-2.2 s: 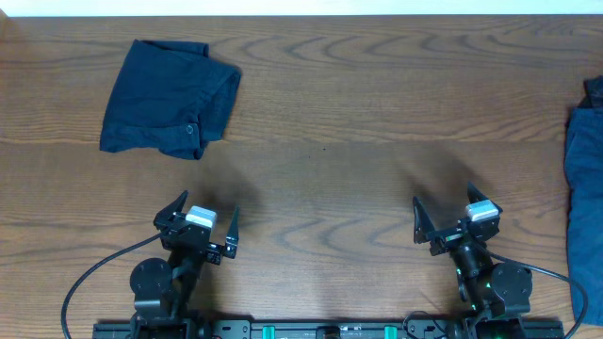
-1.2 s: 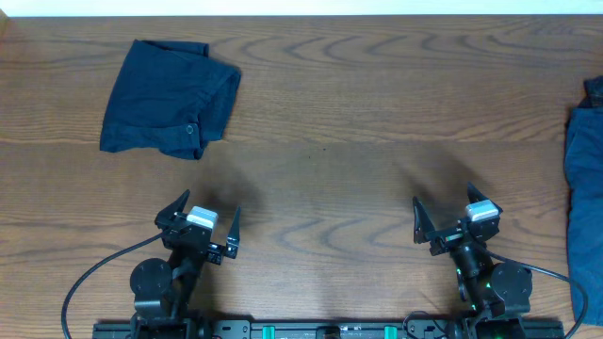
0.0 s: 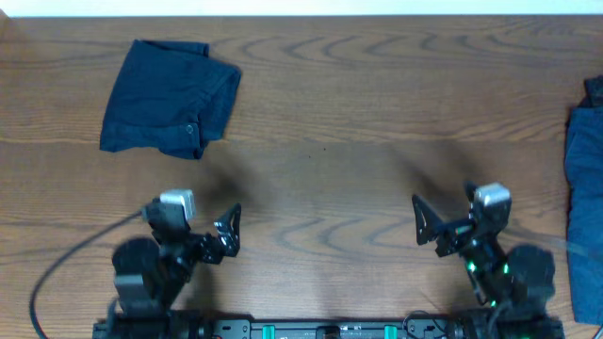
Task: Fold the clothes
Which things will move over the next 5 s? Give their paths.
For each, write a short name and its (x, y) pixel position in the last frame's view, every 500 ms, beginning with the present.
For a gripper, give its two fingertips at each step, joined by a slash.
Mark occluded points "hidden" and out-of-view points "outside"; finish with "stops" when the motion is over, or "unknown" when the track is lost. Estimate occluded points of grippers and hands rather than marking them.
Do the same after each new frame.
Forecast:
robot's left gripper: (193, 200)/(238, 204) (186, 177)/(232, 167) (188, 179)/(234, 169) (188, 176)/(233, 166) (188, 176)/(233, 165) (188, 176)/(233, 165) (188, 176)/(233, 166) (188, 190)/(234, 178) stops
robot's right gripper: (415, 195)/(461, 183) (404, 147)/(449, 145) (513, 62)/(558, 84) (556, 106)/(594, 132) (564, 123)/(594, 142) (582, 140)/(599, 149) (580, 117)/(580, 117) (456, 65)/(457, 65) (552, 87)/(582, 103) (551, 125)/(580, 140) (574, 144)/(574, 145)

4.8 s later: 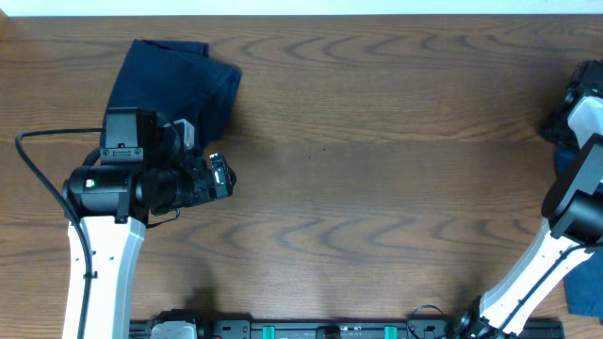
dark blue shorts: (582, 209) (579, 202) (523, 151) (430, 152) (416, 157) (410, 163) (401, 173) (385, 189) (381, 193) stops
robot's left gripper: (188, 190)/(234, 178) (190, 190)/(235, 178) (193, 197)/(237, 184) (187, 199)/(233, 186) (179, 198)/(226, 186) (195, 180)/(240, 169) (200, 199)/(246, 191) (199, 201)/(245, 194) (216, 210)/(261, 208) (236, 221)/(267, 215) (258, 221)/(266, 219)
robot's right gripper: (566, 141)/(582, 147) (568, 116)/(568, 116) (439, 84)/(439, 84) (327, 145)/(330, 144) (323, 157)/(342, 146) (374, 142)/(392, 141) (350, 147)/(354, 146) (325, 191)/(328, 190) (356, 176)/(362, 175) (365, 175)/(378, 174) (391, 177)/(417, 178)

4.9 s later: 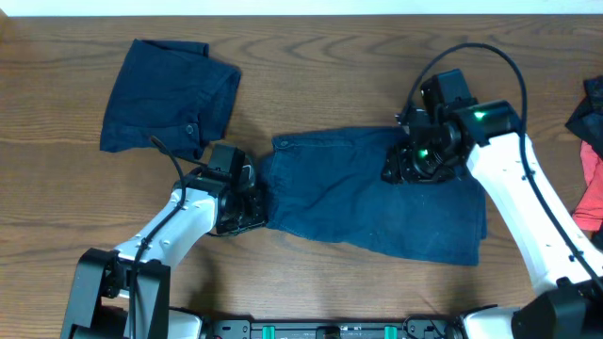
dark blue shorts: (381, 193) (382, 191) (383, 190) (383, 189) (383, 188) (378, 191) (379, 201) (393, 214) (399, 198) (395, 185) (392, 186)
robot's left gripper: (257, 222)/(267, 220) (261, 215)/(265, 214) (261, 203)/(265, 202) (260, 203)/(266, 201) (261, 203)/(265, 202) (260, 170)/(261, 170) (255, 173)/(256, 173) (254, 176)/(255, 176) (276, 108)/(279, 108) (246, 78)/(280, 75) (255, 140)/(282, 135)
robot's right gripper: (385, 177)/(409, 177) (430, 199)/(455, 208) (467, 238)/(489, 258) (465, 254)/(480, 270) (470, 258)/(470, 258) (516, 190)/(516, 190) (530, 165)/(530, 165) (549, 180)/(549, 180) (551, 111)/(551, 112) (496, 78)/(513, 96) (489, 114)/(489, 114)

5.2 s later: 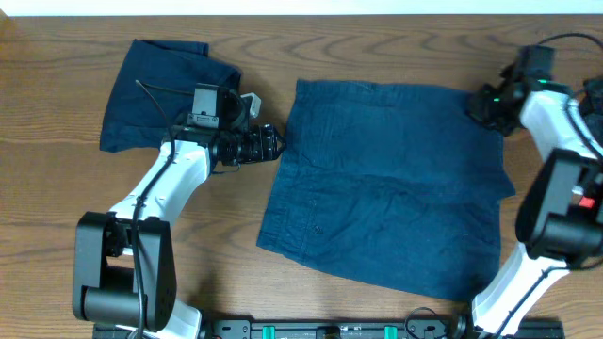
dark blue shorts: (392, 186) (390, 181) (386, 171) (386, 171) (386, 171) (386, 171) (396, 170) (412, 169) (407, 173) (402, 176) (396, 177)
robot's left gripper: (259, 147)/(285, 144) (258, 154)/(284, 150) (261, 176)/(288, 173) (250, 198)/(282, 199) (267, 208)/(279, 211) (270, 209)/(276, 211) (266, 215)/(267, 215) (273, 209)/(292, 213) (307, 218)/(314, 220) (287, 221)/(287, 221) (278, 216)/(278, 216)
robot's right gripper: (472, 115)/(472, 115) (447, 78)/(447, 78) (428, 68)/(433, 74) (500, 114)/(512, 127) (490, 192)/(507, 205) (478, 180)/(483, 184) (504, 179)/(504, 179) (503, 172)/(514, 186) (506, 175)/(514, 186) (517, 177)/(517, 177) (501, 191)/(511, 204)

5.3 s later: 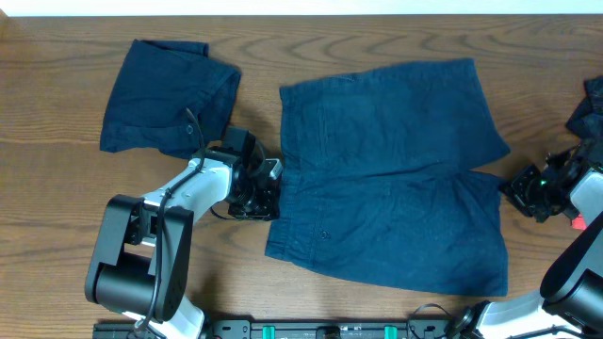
dark blue shorts: (392, 178) (392, 178) (393, 176) (392, 179) (392, 179) (392, 179) (392, 179) (392, 179) (392, 179) (392, 173) (374, 155)
robot's left gripper: (277, 215)/(278, 215) (277, 215)/(278, 215) (275, 216)/(276, 216) (268, 215)/(276, 215) (267, 206)/(279, 207) (273, 203)/(279, 203) (277, 208)/(280, 209) (254, 218)/(271, 219) (292, 160)/(293, 160) (307, 154)/(308, 154) (287, 123)/(287, 123)
robot's right gripper: (500, 186)/(507, 195) (493, 187)/(499, 193) (509, 180)/(509, 180) (502, 175)/(512, 191) (507, 211)/(508, 212) (508, 192)/(512, 199) (493, 214)/(502, 227) (503, 222)/(521, 245) (503, 170)/(503, 170) (461, 149)/(461, 149) (436, 120)/(438, 121)

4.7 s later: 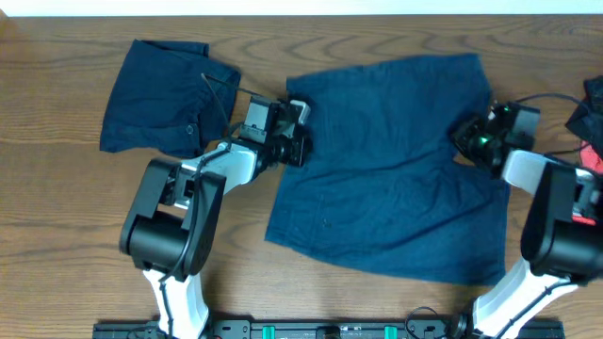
dark blue shorts: (392, 169) (362, 145) (364, 147) (364, 148) (365, 148) (365, 148) (365, 148) (365, 148) (365, 148) (365, 148) (368, 143)
robot's left gripper: (310, 142)/(310, 143) (272, 121)/(272, 121) (261, 141)/(274, 139) (243, 205)/(261, 202) (241, 216)/(260, 212) (241, 216)/(260, 213) (237, 217)/(257, 213) (236, 217)/(256, 213) (236, 217)/(256, 213) (236, 218)/(256, 213) (225, 232)/(246, 226)
robot's right gripper: (449, 132)/(449, 132) (438, 124)/(440, 126) (468, 172)/(477, 184) (460, 226)/(476, 242) (442, 231)/(454, 246) (453, 228)/(463, 240) (468, 232)/(484, 250) (457, 245)/(471, 263) (455, 250)/(461, 260) (460, 256)/(460, 256) (475, 234)/(475, 234)

